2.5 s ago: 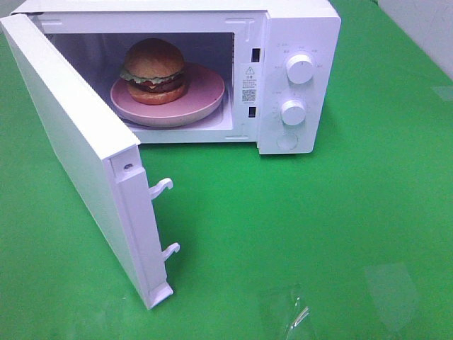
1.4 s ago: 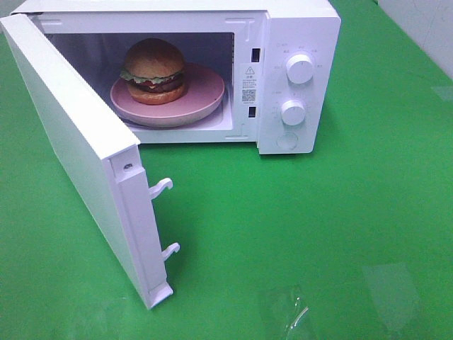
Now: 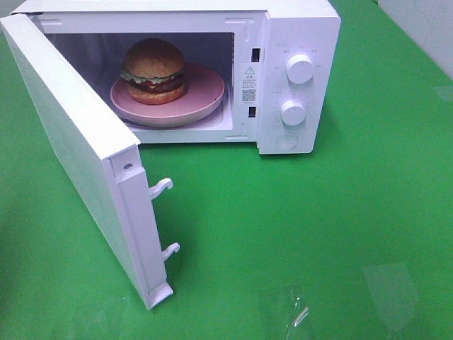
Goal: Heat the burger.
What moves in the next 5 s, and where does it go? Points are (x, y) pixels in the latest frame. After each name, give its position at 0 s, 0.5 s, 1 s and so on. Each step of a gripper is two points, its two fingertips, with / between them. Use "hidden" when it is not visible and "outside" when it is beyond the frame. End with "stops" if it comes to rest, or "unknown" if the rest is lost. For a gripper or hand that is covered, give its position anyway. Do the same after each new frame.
white microwave door: (85, 150) (85, 150) (85, 150) (92, 144) (128, 113) (143, 95) (144, 89) stops
left gripper: outside outside outside (31, 102)/(8, 90) (85, 90)/(45, 83) (138, 78)/(92, 72) (193, 75)/(146, 67) (220, 84)/(171, 72) (228, 96)/(178, 78) (224, 135)/(166, 111) (179, 208)/(106, 174)

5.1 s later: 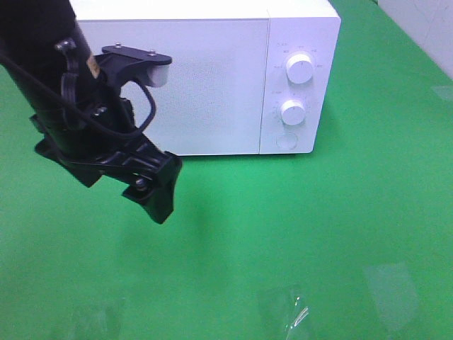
left gripper: (162, 222)/(89, 185) (24, 141)/(0, 117) outside outside outside outside outside outside outside outside outside

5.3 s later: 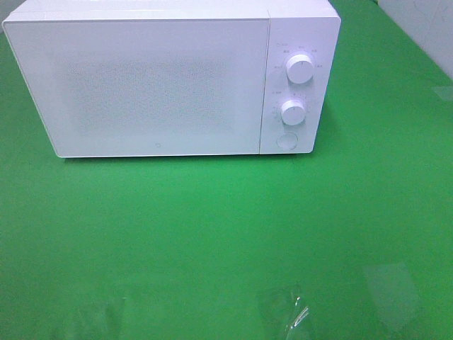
right gripper: outside outside (437, 68)/(452, 67) (379, 71)/(446, 67) (334, 93)/(403, 89) (309, 114)/(389, 117) (294, 113)/(372, 117) (278, 112)/(355, 117) (271, 115)/(344, 118) (267, 114)/(335, 116) (269, 110)/(324, 113)

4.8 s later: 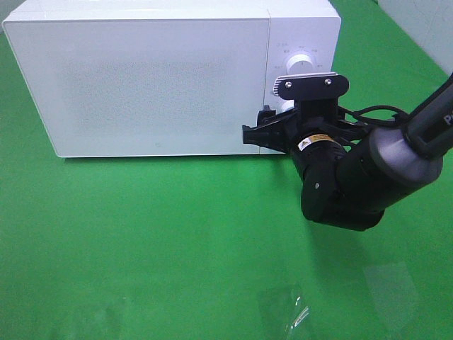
right gripper: (265, 110)/(329, 113) (273, 110)/(317, 113) (280, 109)/(306, 114) (284, 105)/(303, 120) (294, 101)/(292, 125) (294, 101)/(292, 125) (294, 101)/(292, 125) (292, 87)/(289, 150) (281, 113)/(310, 170) (290, 154)/(340, 170) (310, 191)/(376, 174)

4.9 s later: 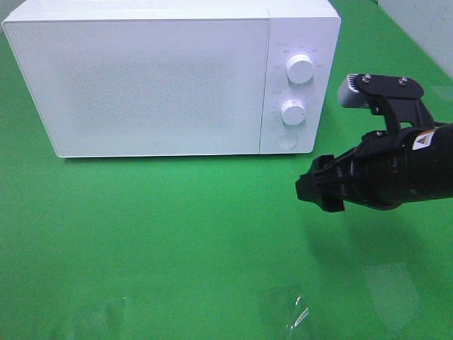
right gripper: (298, 187)/(365, 170) (360, 206)/(420, 192) (398, 217)/(452, 205) outside outside outside outside outside outside outside (425, 75)/(452, 73)

